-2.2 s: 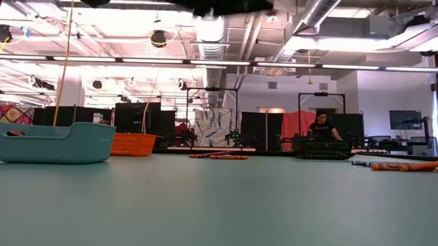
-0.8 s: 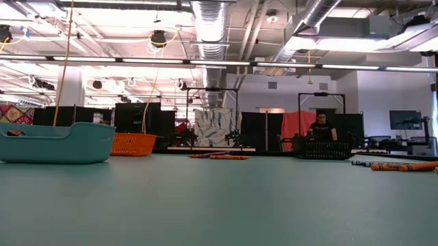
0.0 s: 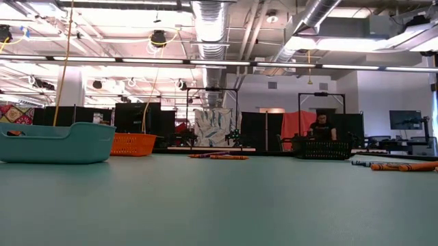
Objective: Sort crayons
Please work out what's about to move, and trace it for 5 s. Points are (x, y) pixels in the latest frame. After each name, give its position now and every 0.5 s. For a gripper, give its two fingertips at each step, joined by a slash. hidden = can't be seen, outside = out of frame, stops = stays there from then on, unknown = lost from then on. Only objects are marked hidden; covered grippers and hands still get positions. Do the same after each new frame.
orange crayon: hidden (186, 80) (135, 111) (118, 118) hidden hidden hidden hidden hidden hidden hidden
robot's left gripper: outside (182, 107)/(181, 108) (138, 119)/(138, 119) (121, 125)/(120, 125) (119, 127)/(117, 129) (129, 115)/(126, 117) (148, 96)/(142, 96) (175, 67)/(164, 65) (199, 56)/(185, 53) (203, 51)/(189, 47) (207, 45)/(192, 40)
robot's right gripper: outside (328, 21)/(315, 23) (400, 68)/(378, 64) (404, 71)/(382, 68) (399, 71)/(378, 68) outside/(409, 72) outside outside outside outside outside

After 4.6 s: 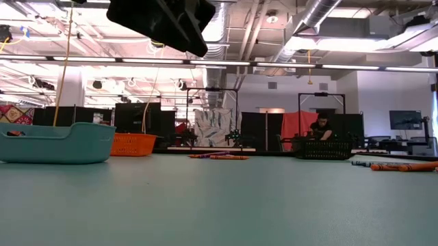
orange crayon: hidden hidden hidden hidden hidden (285, 63) (232, 61) hidden hidden hidden (185, 63)
robot's left gripper: (203, 50)/(188, 46) (209, 42)/(195, 38) (209, 42)/(195, 38) (206, 45)/(192, 42) (200, 80)/(189, 85) (209, 105)/(204, 109) (216, 89)/(215, 89) (223, 32)/(220, 31) outside outside (218, 19)/(218, 19)
robot's right gripper: outside outside outside outside outside (296, 72)/(296, 72) (241, 69)/(241, 69) (233, 9)/(233, 9) (233, 1)/(233, 1) outside (248, 28)/(248, 27)

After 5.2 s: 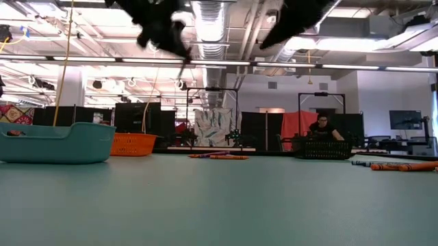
orange crayon: (185, 63) (145, 105) (133, 128) (133, 131) hidden hidden hidden hidden hidden hidden hidden
robot's left gripper: (190, 62)/(190, 62) (151, 104)/(151, 105) (135, 134)/(134, 134) (131, 134)/(130, 135) (131, 134)/(129, 135) (145, 117)/(143, 118) (129, 82)/(123, 80) (39, 53)/(18, 50) outside outside outside
robot's right gripper: (260, 48)/(259, 48) (273, 87)/(268, 84) (285, 97)/(278, 93) (284, 96)/(278, 92) (284, 96)/(278, 92) (285, 96)/(278, 92) (288, 90)/(280, 86) (308, 64)/(291, 64) (311, 50)/(292, 53) stops

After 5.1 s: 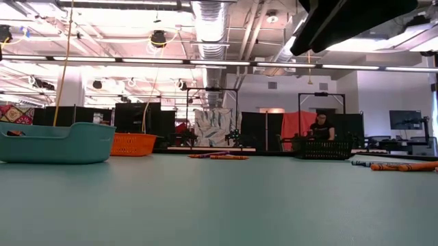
orange crayon: hidden hidden hidden hidden hidden hidden hidden (142, 92) (129, 120) (126, 132) hidden
robot's left gripper: outside outside outside outside outside (52, 52)/(52, 52) (141, 61)/(141, 61) (149, 86)/(149, 86) (134, 125)/(134, 125) (129, 136)/(128, 136) (127, 134)/(125, 133)
robot's right gripper: (313, 48)/(293, 52) (313, 48)/(293, 52) (313, 48)/(293, 52) (313, 48)/(293, 52) (313, 48)/(293, 52) (313, 48)/(293, 52) (313, 52)/(293, 56) (317, 105)/(296, 99) (306, 112)/(289, 106) (308, 112)/(291, 106) (338, 134)/(319, 123)

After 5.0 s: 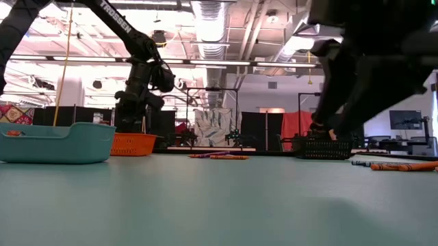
blue crayon: (376, 164) (376, 164) (376, 164) (376, 164) (376, 164) (378, 164) (374, 165) (353, 146) hidden hidden hidden
robot's left gripper: (127, 134)/(125, 133) (143, 108)/(140, 106) (143, 88)/(135, 84) (138, 51)/(121, 43) (131, 22)/(108, 11) (132, 21)/(110, 11) (133, 22)/(110, 12) (144, 26)/(125, 20) (193, 7)/(185, 7) outside outside
robot's right gripper: (338, 134)/(319, 123) (367, 127)/(355, 113) (382, 124)/(380, 119) (379, 145)/(378, 143) (380, 167)/(378, 163) (374, 168)/(373, 167) (369, 167)/(369, 167) (344, 147)/(344, 147) (287, 73)/(287, 73) outside outside

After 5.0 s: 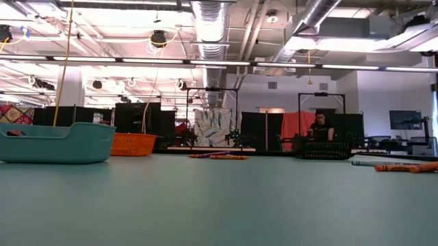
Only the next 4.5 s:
blue crayon: hidden hidden hidden (149, 18) (108, 54) hidden hidden hidden hidden hidden
robot's left gripper: outside outside outside outside (102, 64)/(102, 64) (63, 120)/(63, 120) (63, 131)/(60, 131) (63, 130)/(57, 132) (97, 82)/(91, 80) (105, 52)/(99, 50)
robot's right gripper: outside outside outside outside (336, 10)/(318, 17) (381, 14)/(353, 24) (437, 52)/(406, 58) outside outside outside

